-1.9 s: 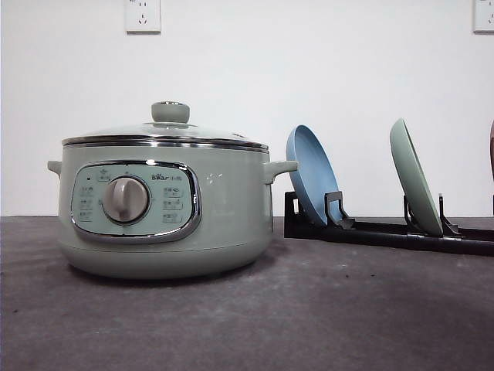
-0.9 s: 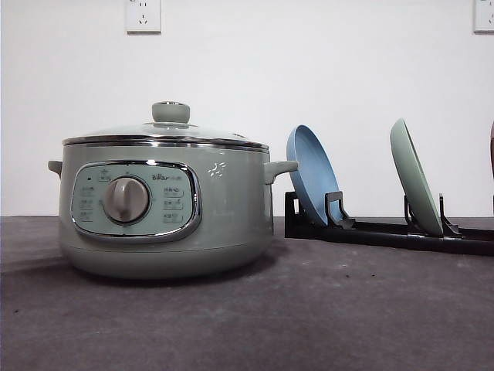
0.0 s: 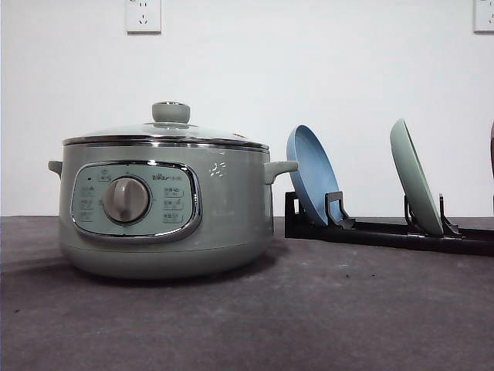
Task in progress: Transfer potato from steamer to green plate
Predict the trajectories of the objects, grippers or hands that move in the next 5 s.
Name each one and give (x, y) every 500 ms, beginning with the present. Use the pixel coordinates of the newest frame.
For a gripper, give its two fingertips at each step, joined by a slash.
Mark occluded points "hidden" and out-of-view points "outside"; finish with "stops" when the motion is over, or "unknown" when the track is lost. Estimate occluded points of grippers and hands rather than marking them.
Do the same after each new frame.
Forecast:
green plate: (416, 178) (416, 178) (416, 178) (416, 178) (416, 178) (416, 178) (417, 164) (421, 94) (421, 30) (427, 16) (417, 42)
left gripper: outside outside outside (37, 9)/(89, 0) (37, 9)/(89, 0) (36, 9)/(88, 0) (35, 10)/(87, 0) (30, 15)/(83, 0) stops
right gripper: outside outside (389, 10)/(441, 41) (368, 62)/(426, 84) (373, 112)/(425, 128) (380, 122)/(412, 130) (394, 115)/(408, 113) (393, 43)/(408, 40) outside outside (374, 8)/(390, 0)

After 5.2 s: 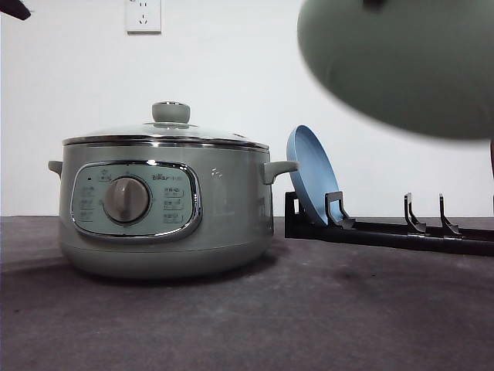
green plate: (408, 62) (421, 267) (412, 311) (409, 310) stops
left gripper: (28, 17)/(80, 0) (28, 17)/(80, 0) (28, 17)/(80, 0) (28, 17)/(80, 0) (28, 17)/(80, 0) (28, 17)/(80, 0) (56, 9)/(114, 0) (115, 59)/(178, 29) (137, 95)/(196, 77) (148, 109)/(201, 95) (157, 117)/(200, 108)
right gripper: (374, 8)/(390, 0) (401, 277)/(415, 259) (368, 349)/(386, 328) (299, 147)/(369, 163) (360, 11)/(446, 52) outside outside outside outside outside outside

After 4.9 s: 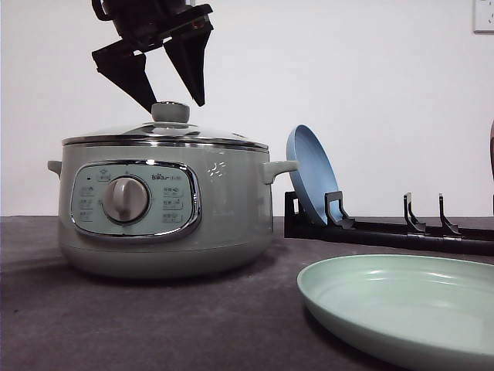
glass steamer lid: (166, 131) (168, 131) (162, 122) (126, 99) (90, 75) (46, 71) (38, 72) stops
left gripper: (157, 116)/(201, 106) (158, 121)/(191, 120) (153, 106)/(188, 104) (115, 79)/(150, 80) (76, 53)/(112, 56) (12, 47)/(49, 51) (2, 48)/(35, 52) stops
right gripper: outside outside outside outside outside outside (316, 0)/(364, 4) (222, 22)/(275, 52) (146, 110)/(197, 135) (138, 170)/(180, 177) (140, 188)/(175, 190)

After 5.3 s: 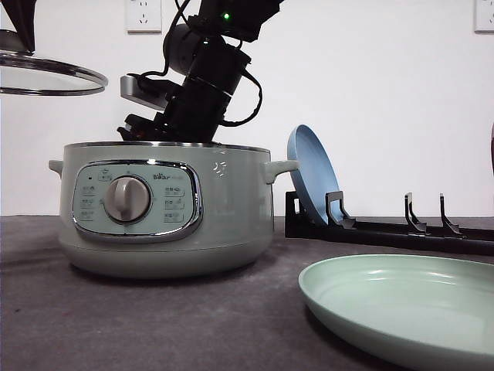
orange-brown potato: hidden (168, 124) (195, 52) hidden (462, 9) (459, 86) (454, 213) (447, 275) (443, 286) stops
right gripper: (141, 199)/(171, 197) (146, 146)/(177, 144) outside outside outside outside (418, 264)/(475, 259) (414, 276)/(470, 269) (404, 282)/(469, 275) (400, 111)/(471, 128) outside

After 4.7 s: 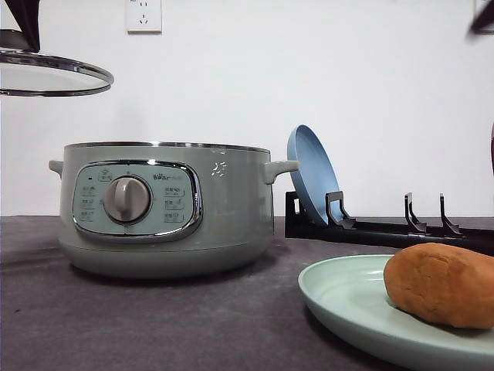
glass steamer lid: (39, 70) (42, 70) (72, 66) (104, 62) (136, 62) (150, 101) (160, 122) (164, 126) (166, 129) stops
left gripper: (0, 48)/(37, 51) (4, 48)/(42, 51) (44, 43)/(82, 44) (87, 37)/(125, 36) (122, 35)/(161, 33) (137, 79)/(176, 79) (148, 105)/(186, 105) (152, 111)/(189, 109) (155, 117)/(191, 115) (153, 113)/(192, 109) (147, 98)/(194, 89)

